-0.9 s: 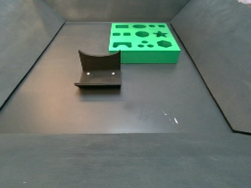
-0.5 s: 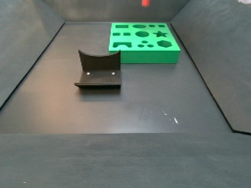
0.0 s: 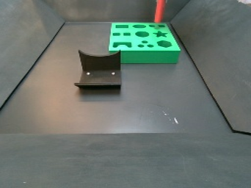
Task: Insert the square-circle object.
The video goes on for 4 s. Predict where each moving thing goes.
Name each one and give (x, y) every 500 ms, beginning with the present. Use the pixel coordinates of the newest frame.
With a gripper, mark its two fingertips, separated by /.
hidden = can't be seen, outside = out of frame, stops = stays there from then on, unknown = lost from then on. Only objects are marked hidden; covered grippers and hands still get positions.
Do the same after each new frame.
red square-circle peg: (160, 7) (160, 8) (160, 8) (161, 10) (160, 12) (160, 14) (159, 17) (160, 21) (159, 23)
robot gripper: (166, 4)/(156, 3) (166, 5)/(157, 3) (166, 6)/(159, 4) (165, 9)/(161, 6) (164, 11)/(162, 8) (163, 12)/(161, 10) (162, 16)/(161, 13) (162, 20)/(161, 17) (162, 22)/(161, 19)

